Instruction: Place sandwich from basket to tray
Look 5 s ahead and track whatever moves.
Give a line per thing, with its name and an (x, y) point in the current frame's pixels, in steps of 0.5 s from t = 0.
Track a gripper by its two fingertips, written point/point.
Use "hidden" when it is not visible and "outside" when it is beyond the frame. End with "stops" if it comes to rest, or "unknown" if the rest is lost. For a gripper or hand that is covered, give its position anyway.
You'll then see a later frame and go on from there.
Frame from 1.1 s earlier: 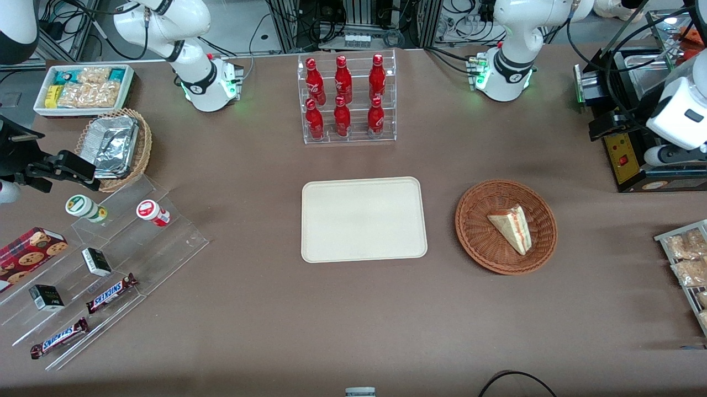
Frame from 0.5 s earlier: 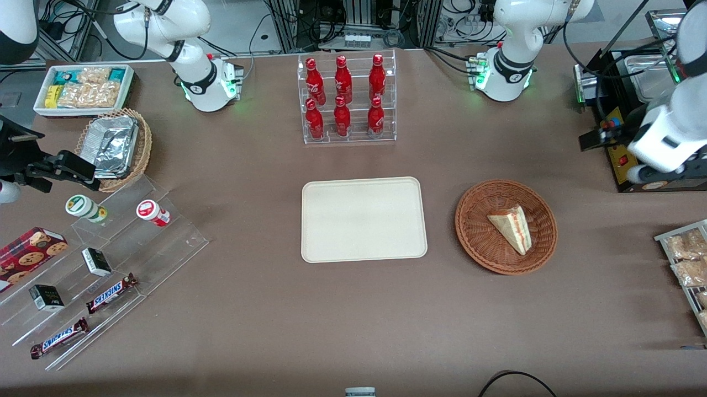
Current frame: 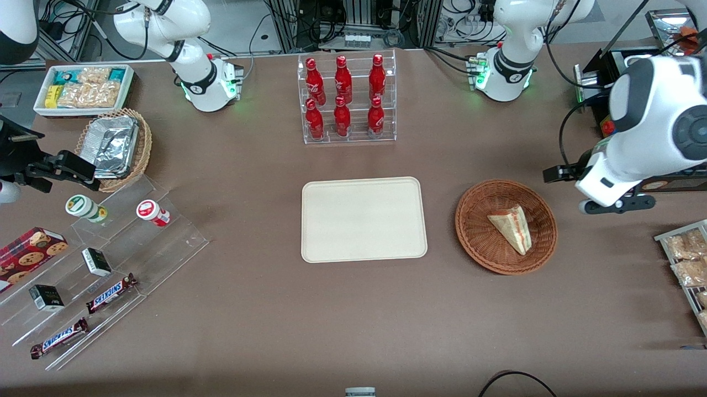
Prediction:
triangular sandwich: (511, 228) (511, 228) (511, 228) (511, 228) (511, 228) (513, 229) (514, 229) (484, 227) (432, 225) (386, 221) (372, 214)
gripper: (550, 178)/(588, 174) (529, 197)/(563, 189) (521, 210)/(547, 191) (515, 220)/(534, 197) (508, 227)/(526, 205) (505, 226)/(519, 208) (516, 222)/(519, 217) (479, 215)/(483, 212) (425, 215)/(429, 213) (383, 203)/(387, 201) (367, 195)/(371, 193)

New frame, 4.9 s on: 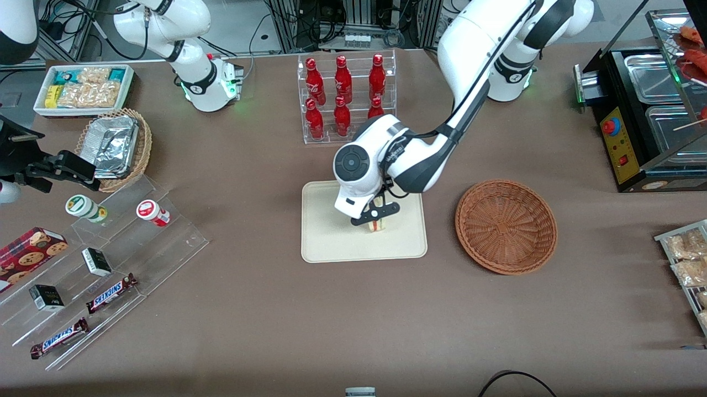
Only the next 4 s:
triangular sandwich: (374, 214) (363, 216) (363, 223) stops
gripper: (370, 195)/(374, 194) (358, 200)/(362, 198) (359, 210)/(363, 209) (350, 215)/(366, 209) (354, 211)/(386, 200) (405, 221)/(438, 207) (485, 215)/(522, 205) (533, 184)/(573, 178) (574, 152)/(617, 150)

